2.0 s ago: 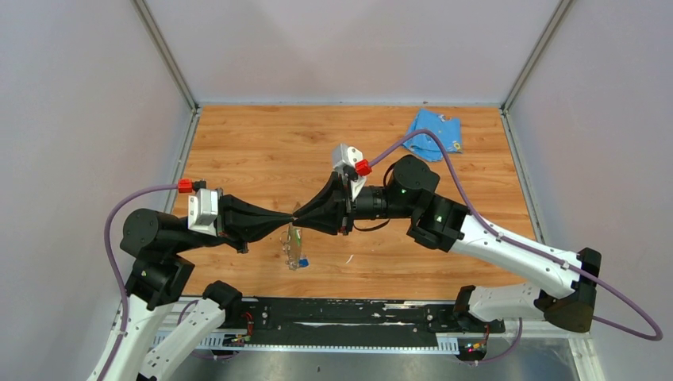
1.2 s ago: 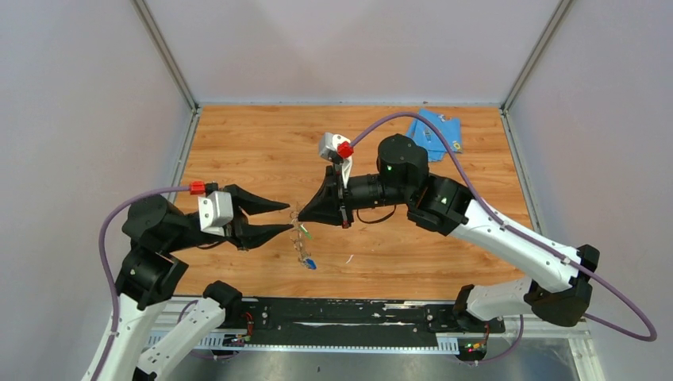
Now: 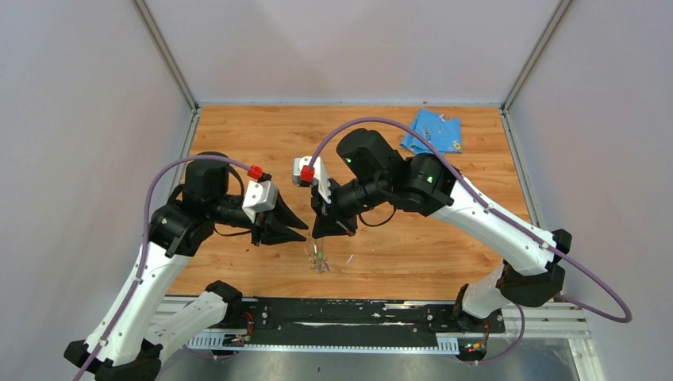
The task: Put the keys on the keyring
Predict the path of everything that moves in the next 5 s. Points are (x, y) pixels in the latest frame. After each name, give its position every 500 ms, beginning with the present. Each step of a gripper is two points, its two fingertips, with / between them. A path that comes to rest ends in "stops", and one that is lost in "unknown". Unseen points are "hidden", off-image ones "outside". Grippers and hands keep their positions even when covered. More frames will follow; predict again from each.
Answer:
large metal keyring: (318, 255) (313, 256) (310, 257) (307, 258) (305, 259) (301, 256) (304, 257) (303, 254) (304, 255) (303, 257) (311, 253)
key with green tag: (321, 262) (313, 258) (310, 259) (306, 257) (301, 254) (302, 256) (302, 254) (301, 254) (301, 253) (301, 254) (326, 254)
key with blue tag: (325, 266) (320, 271) (315, 271) (310, 277) (312, 277) (302, 281) (313, 269) (306, 275) (311, 270) (309, 273) (294, 270)
robot's right gripper: (313, 236)/(313, 236) (309, 238)/(309, 238) (307, 238)/(307, 238) (306, 240)/(306, 237) (311, 236)/(312, 225) (310, 240)/(311, 225) (303, 232)/(304, 217) (308, 241)/(309, 222) (304, 244)/(305, 225) (301, 241)/(302, 230) (301, 236)/(301, 236)

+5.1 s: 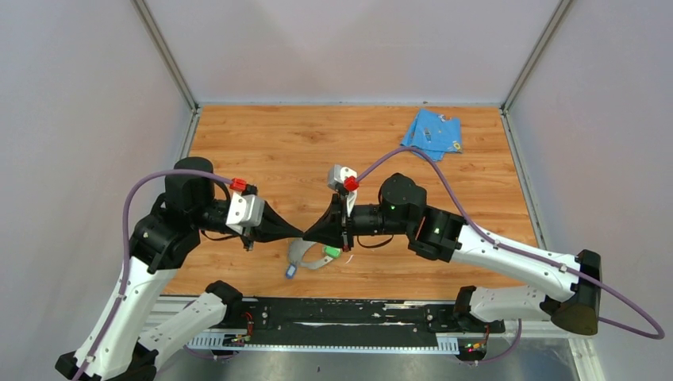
large metal keyring: (312, 252) (314, 228) (317, 228) (317, 228) (317, 228) (317, 228) (317, 228) (322, 222) (325, 216) (321, 216) (315, 225)
key with green tag: (331, 254) hidden (339, 225) hidden hidden hidden hidden (337, 223) stops
key with blue tag: (291, 269) (291, 241) (289, 239) (288, 239) (288, 239) (288, 239) (289, 239) (293, 237) (306, 231) (319, 231) (315, 249)
robot's left gripper: (303, 234)/(303, 234) (301, 214)/(303, 237) (308, 213)/(306, 234) (333, 196)/(326, 211) (349, 214)/(337, 222) (345, 217)/(339, 221) (342, 215)/(342, 215) (348, 206)/(348, 206) (341, 195)/(341, 195) (320, 199)/(320, 199) (309, 207)/(309, 207)
robot's right gripper: (302, 236)/(302, 236) (331, 246)/(341, 236) (348, 229)/(360, 223) (358, 222)/(369, 218) (377, 224)/(389, 222) (373, 226)/(384, 224) (370, 225)/(380, 224) (371, 225)/(381, 224) (366, 219)/(376, 216) (344, 201)/(351, 194) (318, 206)/(317, 192)

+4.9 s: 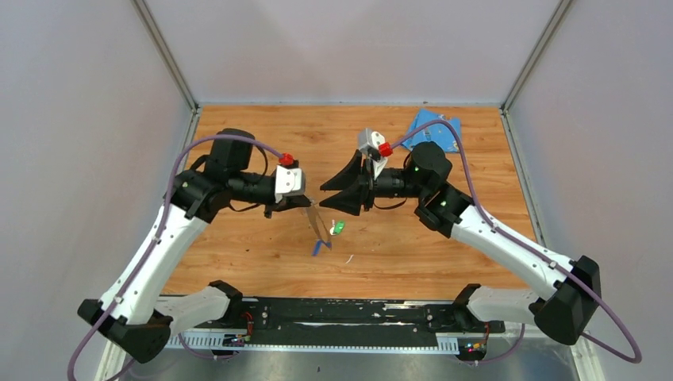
large metal keyring: (318, 222) (295, 245) (305, 245) (297, 247) (306, 238) (299, 260) (309, 251) (324, 249) (313, 256) (307, 256) (308, 257)
key with blue tag: (319, 246) (288, 271) (323, 244) (291, 265) (295, 265) (270, 288) (298, 261) (371, 257) (321, 264) (303, 266) (307, 267)
robot's left gripper: (311, 205)/(311, 205) (299, 222)/(299, 222) (296, 225)/(296, 225) (296, 226)/(296, 226) (295, 222)/(294, 245) (301, 220)/(302, 233) (302, 231)/(302, 239) (303, 226)/(303, 237) (302, 224)/(303, 233) (304, 231)/(304, 231) (304, 227)/(303, 237)
robot's right gripper: (319, 203)/(319, 189) (311, 227)/(308, 211) (294, 233)/(292, 221) (296, 224)/(296, 224) (307, 229)/(307, 229) (305, 234)/(305, 234) (299, 234)/(299, 234) (292, 226)/(292, 226) (301, 233)/(301, 233) stops

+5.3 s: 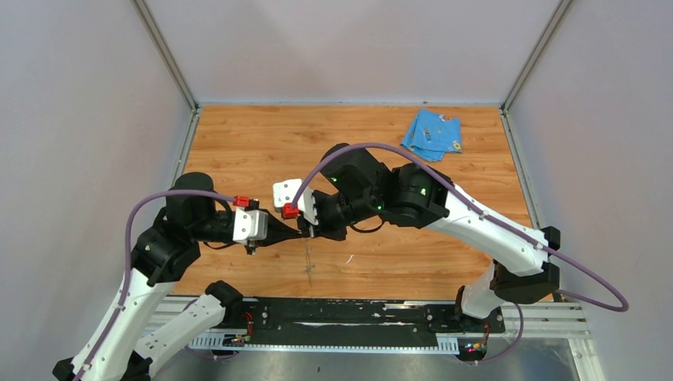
large metal keyring: (308, 258) (305, 259) (303, 259) (294, 258) (302, 257) (310, 261) (302, 258) (305, 259) (303, 259) (298, 263) (290, 265)
key with blue tag: (309, 268) (308, 272) (306, 276) (289, 271) (306, 273) (328, 281) (304, 273) (309, 275) (303, 277) (302, 284) (282, 285)
robot's left gripper: (303, 233)/(303, 234) (303, 238)/(303, 238) (300, 243)/(300, 243) (298, 240)/(298, 240) (300, 234)/(300, 234) (302, 235)/(302, 235) (302, 235)/(302, 235) (300, 237)/(300, 237) (299, 239)/(299, 239) (296, 247)/(296, 247) (289, 249)/(289, 249)
robot's right gripper: (301, 236)/(301, 236) (304, 244)/(303, 237) (321, 244)/(321, 227) (316, 246)/(315, 231) (311, 244)/(310, 230) (304, 248)/(303, 237) (297, 247)/(297, 246) (297, 239)/(297, 239) (311, 245)/(314, 219) (342, 224)/(354, 211) (339, 234)/(351, 225)

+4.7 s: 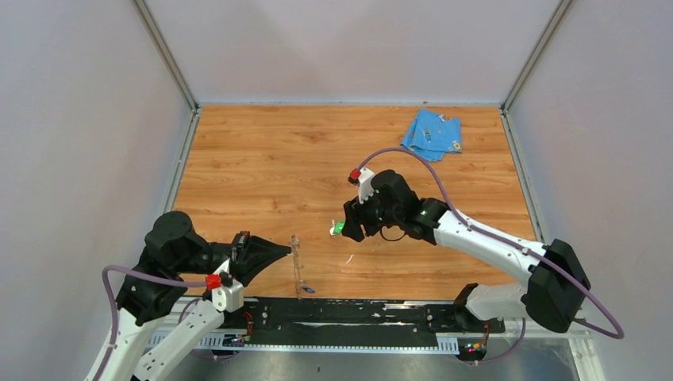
key with green tag: (336, 227) (336, 227) (336, 228) (335, 229) (334, 229) (331, 227) (330, 224) (331, 224) (335, 223) (341, 231) (335, 242)
key with blue tag: (307, 288) (291, 287) (300, 288) (304, 283) (305, 274) (289, 289) (299, 278) (309, 269) (292, 291) (301, 276) (314, 283)
robot's right gripper: (343, 232)/(355, 222) (339, 237)/(351, 230) (339, 243)/(352, 237) (332, 235)/(343, 230) (322, 225)/(332, 220) (330, 223)/(341, 218) (330, 240)/(338, 239) (330, 237)/(334, 237) (342, 227)/(342, 227) (356, 229)/(356, 229) (341, 245)/(341, 245)

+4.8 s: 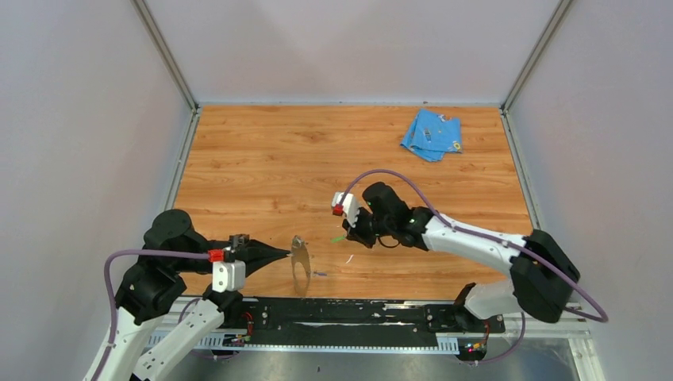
large metal keyring: (301, 267) (296, 272) (296, 272) (293, 269) (298, 269) (290, 267) (293, 269) (293, 269) (293, 271) (297, 279) (302, 281)
key with green tag: (340, 239) (326, 249) (322, 251) (321, 252) (321, 252) (321, 252) (321, 252) (319, 252) (320, 246) (328, 242) (327, 248)
key with blue tag: (320, 275) (301, 301) (301, 300) (295, 288) (310, 294) (288, 290) (299, 282) (297, 282) (300, 292) (306, 296) (314, 302)
robot's right gripper: (347, 237)/(347, 237) (329, 243)/(329, 243) (326, 253)/(332, 229) (339, 237)/(356, 214) (331, 239)/(342, 221) (322, 249)/(325, 235) (320, 248)/(321, 238) (322, 249)/(322, 242) (321, 242)/(321, 242) (330, 220)/(330, 220) (327, 255)/(327, 255)

